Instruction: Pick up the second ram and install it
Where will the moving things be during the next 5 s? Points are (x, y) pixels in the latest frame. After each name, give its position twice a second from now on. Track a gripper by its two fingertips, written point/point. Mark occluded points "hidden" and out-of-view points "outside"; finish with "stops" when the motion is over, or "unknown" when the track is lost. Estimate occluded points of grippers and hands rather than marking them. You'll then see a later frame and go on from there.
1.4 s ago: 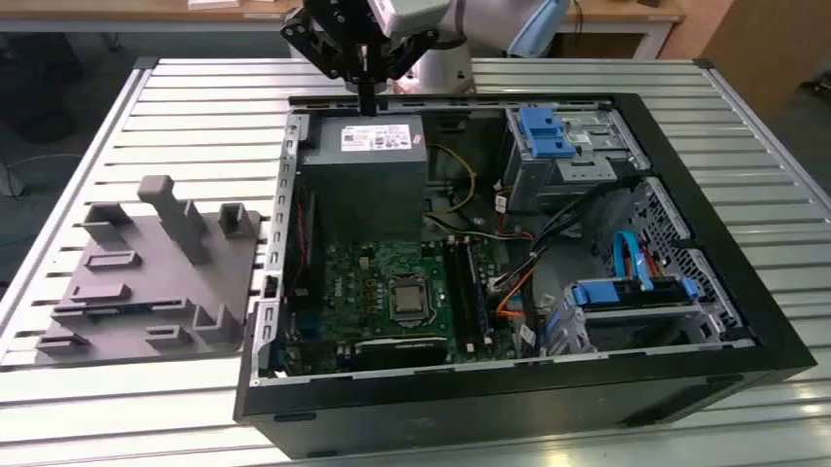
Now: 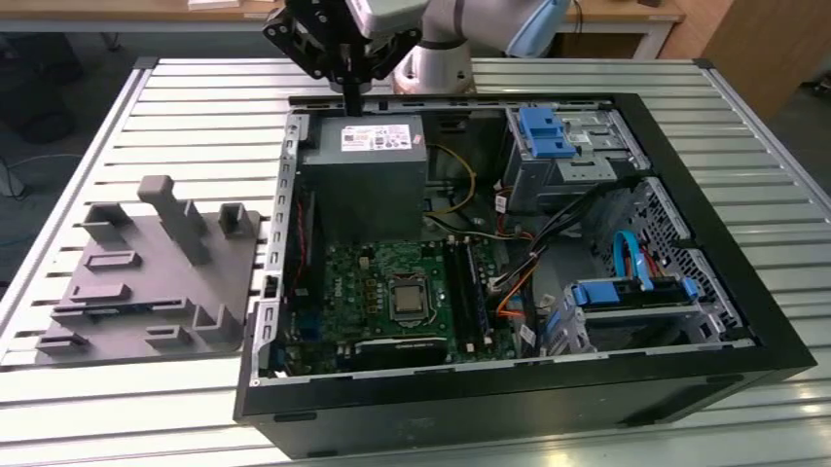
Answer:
gripper: (357, 118)/(356, 118) (340, 119)/(340, 119) (325, 119)/(324, 119) (316, 119)/(316, 119) (306, 120)/(306, 120) (297, 120)/(297, 120) (283, 120)/(283, 120) (273, 121)/(273, 121) (263, 122)/(262, 122) (246, 123)/(245, 123) (228, 124)/(227, 124)

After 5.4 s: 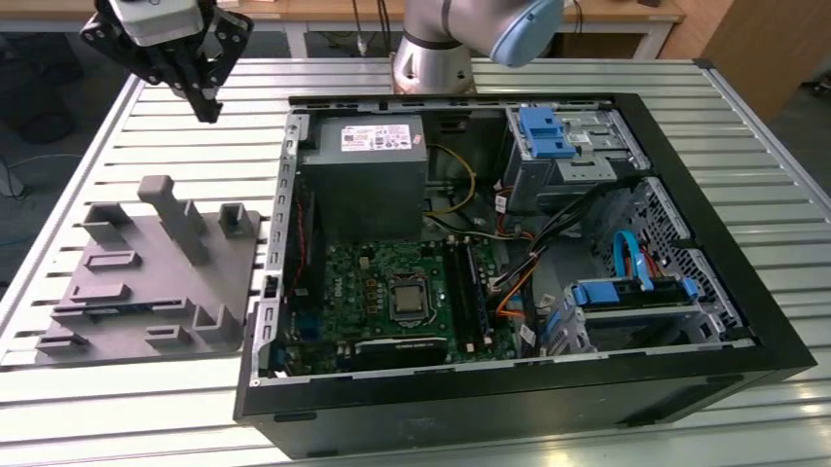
gripper: (214, 125)/(214, 125) (199, 126)/(199, 126) (186, 127)/(186, 127) (175, 128)/(174, 128) (163, 129)/(163, 129) (157, 130)/(157, 130) (157, 130)/(157, 130) (154, 131)/(154, 131) (147, 134)/(147, 134) (136, 140)/(135, 140) (123, 147)/(123, 147)

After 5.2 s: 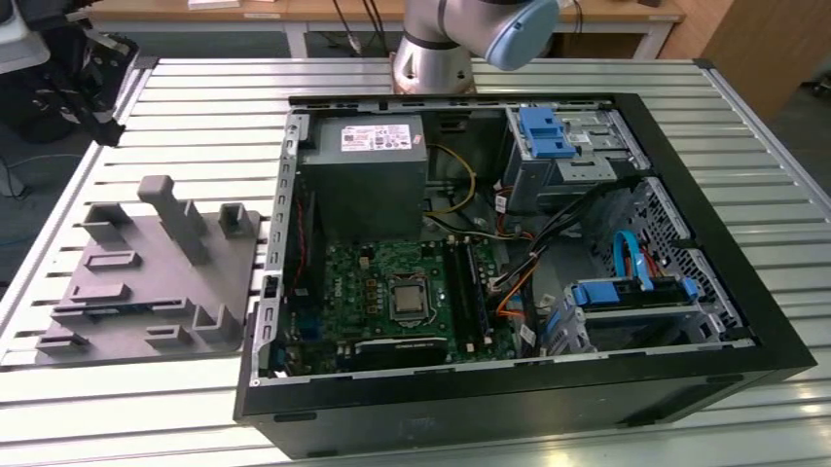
gripper: (117, 148)/(117, 148) (109, 153)/(109, 153) (106, 158)/(106, 158) (106, 162)/(105, 162) (106, 166)/(106, 166) (110, 171)/(109, 171) (112, 175)/(112, 175) (114, 179)/(114, 179) (116, 183)/(115, 183) (116, 186)/(116, 186) (117, 190)/(117, 190)

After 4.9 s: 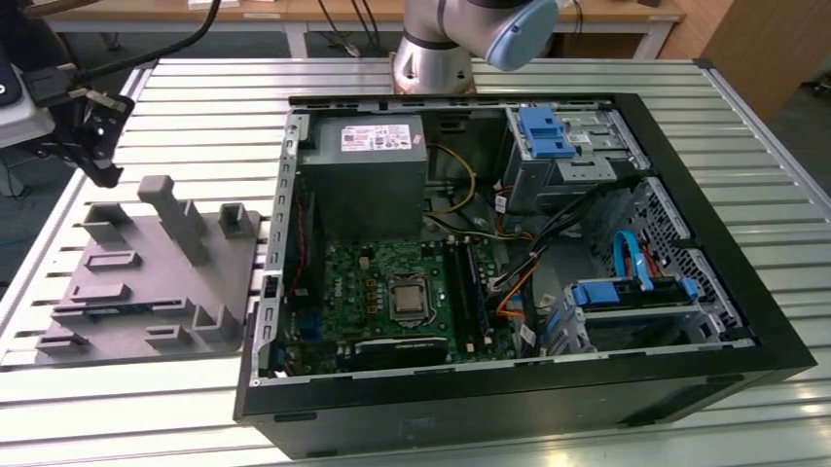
gripper: (117, 189)/(117, 189) (117, 192)/(117, 192) (118, 196)/(117, 196) (118, 199)/(118, 199) (118, 202)/(118, 202) (118, 205)/(118, 205) (118, 207)/(118, 207) (118, 210)/(118, 210) (118, 213)/(118, 213) stops

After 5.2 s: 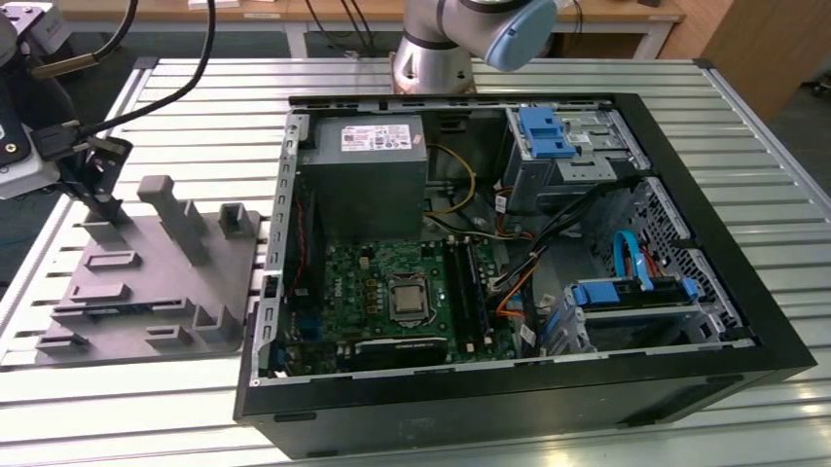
gripper: (116, 219)/(116, 219) (116, 222)/(115, 222) (115, 224)/(115, 224) (115, 227)/(115, 227) (114, 230)/(113, 230) (111, 234)/(111, 234) (104, 241)/(104, 241) (102, 255)/(102, 255) (99, 276)/(99, 276) (102, 287)/(102, 287) (108, 293)/(108, 293)

